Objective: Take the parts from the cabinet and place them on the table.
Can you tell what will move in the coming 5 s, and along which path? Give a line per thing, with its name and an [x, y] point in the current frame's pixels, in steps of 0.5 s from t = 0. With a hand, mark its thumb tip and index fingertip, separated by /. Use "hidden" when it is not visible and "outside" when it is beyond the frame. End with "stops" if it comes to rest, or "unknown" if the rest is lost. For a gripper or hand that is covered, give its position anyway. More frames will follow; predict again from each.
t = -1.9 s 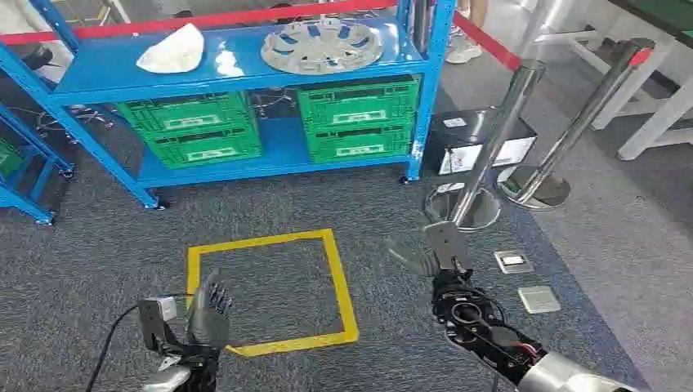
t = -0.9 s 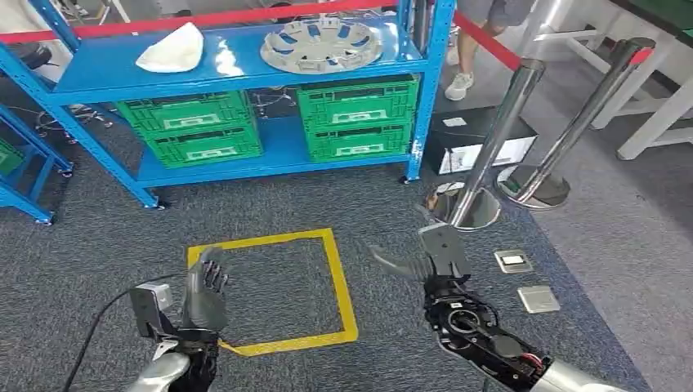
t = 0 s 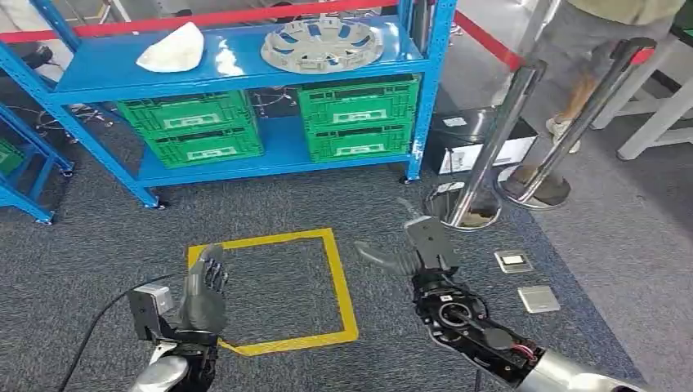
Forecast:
grey plastic hubcap: [322, 47] [322, 47] [324, 45] [336, 40] [303, 49] [309, 55] [298, 69] [305, 83] [317, 97] [330, 106] [330, 125]
left robot hand: [202, 258]/[218, 244] [202, 256]/[217, 241] [202, 254]/[215, 240] [217, 251]/[231, 237] [199, 256]/[213, 240] [211, 254]/[225, 239] [206, 255]/[220, 240] [212, 252]/[227, 237] [214, 251]/[229, 236] [218, 252]/[232, 237] [211, 256]/[227, 241]

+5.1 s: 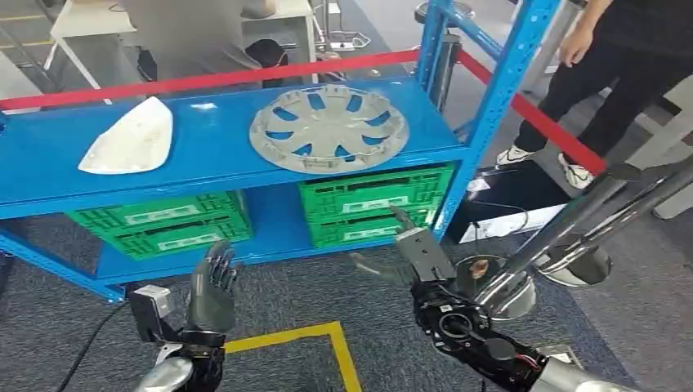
grey plastic hubcap: [329, 129] [361, 153] [366, 171] [362, 184] [344, 188] [325, 193] [325, 194] [323, 193] [319, 192] [314, 192] [312, 191]
left robot hand: [209, 257]/[225, 241] [226, 254]/[241, 238] [224, 256]/[239, 240] [220, 257]/[235, 241] [216, 258]/[231, 242] [211, 260]/[226, 243] [203, 260]/[217, 244] [209, 258]/[225, 243] [208, 257]/[224, 242] [204, 256]/[220, 240] [202, 255]/[218, 239]
right robot hand: [351, 254]/[392, 207] [362, 258]/[409, 209] [360, 254]/[405, 205] [360, 250]/[402, 199] [363, 245]/[400, 189] [366, 240]/[398, 179] [369, 235]/[387, 171] [374, 237]/[384, 177] [375, 245]/[380, 186] [375, 254]/[375, 196] [375, 260]/[370, 203]

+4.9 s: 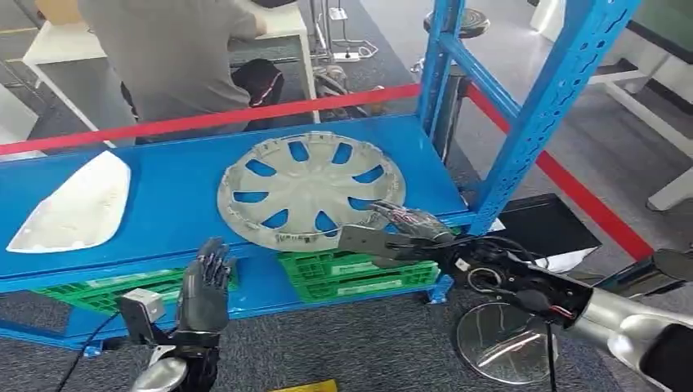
grey plastic hubcap: [311, 192] [317, 189] [324, 187] [330, 184] [322, 182] [314, 179] [292, 189] [280, 199] stops
left robot hand: [201, 256]/[217, 239] [206, 253]/[222, 237] [212, 250]/[228, 234] [217, 248]/[234, 232] [223, 247]/[241, 231] [230, 247]/[249, 231] [219, 249]/[237, 232] [213, 250]/[229, 233] stops
right robot hand: [375, 261]/[370, 204] [375, 257]/[369, 201] [375, 252]/[367, 198] [376, 248]/[365, 195] [367, 253]/[348, 201] [358, 259]/[330, 208] [343, 251]/[321, 213] [336, 248]/[318, 217] [338, 255]/[317, 214] [342, 264]/[316, 209] [343, 265]/[314, 211]

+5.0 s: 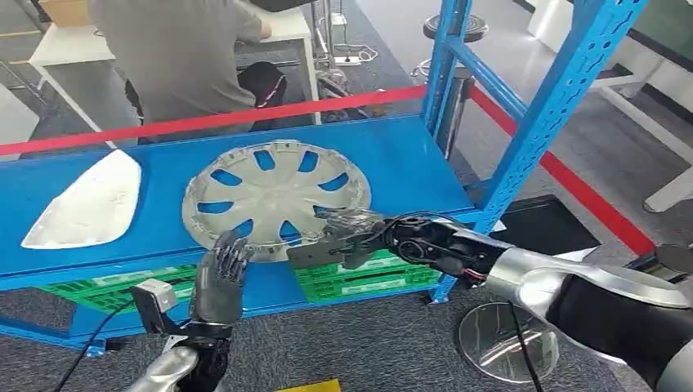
grey plastic hubcap: [276, 200] [273, 198] [271, 197] [271, 197] [271, 197] [271, 198] [282, 198] [297, 198] [312, 192] [327, 176] [329, 157]
right robot hand: [343, 265]/[314, 211] [333, 259]/[305, 208] [323, 253]/[288, 211] [323, 257]/[289, 217] [323, 261]/[289, 221] [323, 264]/[287, 224] [320, 259]/[290, 226] [316, 252]/[293, 229] [320, 242]/[301, 223] [326, 218]/[308, 198] [334, 186]/[317, 162]

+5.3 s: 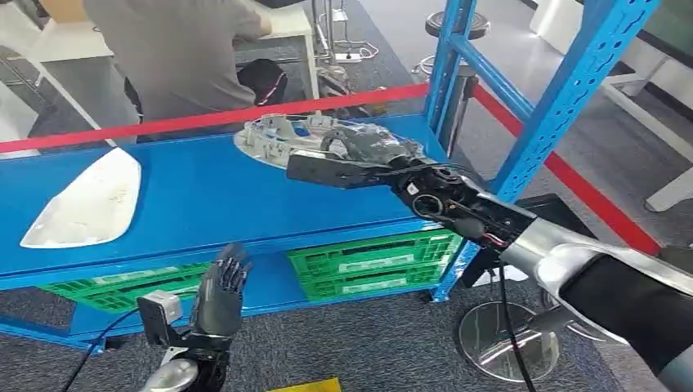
grey plastic hubcap: [328, 146] [330, 135] [333, 117] [342, 101] [343, 100] [342, 101] [339, 102] [338, 103] [342, 109] [346, 115] [351, 115]
left robot hand: [219, 260]/[235, 244] [219, 260]/[236, 244] [217, 259]/[233, 243] [217, 255]/[231, 239] [224, 252]/[225, 233] [241, 262]/[221, 236] [248, 269]/[220, 239] [249, 270]/[221, 239] [254, 269]/[226, 239] [259, 269]/[232, 239] [250, 270]/[221, 239]
right robot hand: [340, 166]/[324, 140] [351, 141]/[332, 112] [373, 121]/[356, 77] [383, 108]/[365, 63] [385, 108]/[367, 62] [384, 110]/[365, 65] [382, 111]/[363, 65] [383, 113]/[362, 68] [389, 120]/[368, 75] [396, 128]/[374, 82] [384, 122]/[358, 83]

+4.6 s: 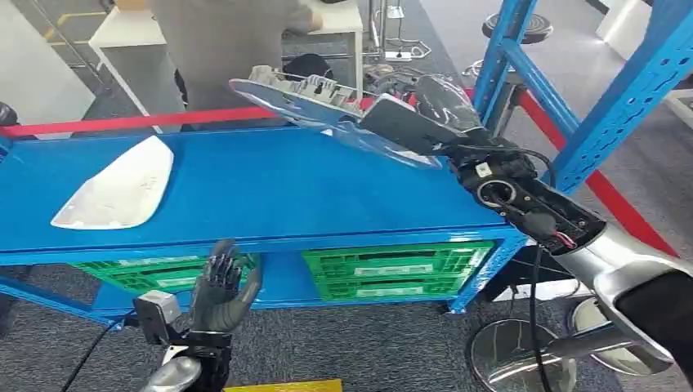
grey plastic hubcap: [342, 117] [353, 115] [341, 122] [344, 121] [346, 119] [349, 117] [347, 120] [346, 123] [347, 124] [355, 123] [362, 127]
right robot hand: [393, 129]/[371, 83] [381, 120]/[355, 83] [396, 131]/[375, 87] [394, 130]/[371, 86] [391, 128]/[368, 85] [389, 127]/[365, 84] [394, 129]/[370, 86] [399, 132]/[376, 87] [401, 133]/[377, 88] [403, 135]/[379, 91] [414, 142]/[392, 97]

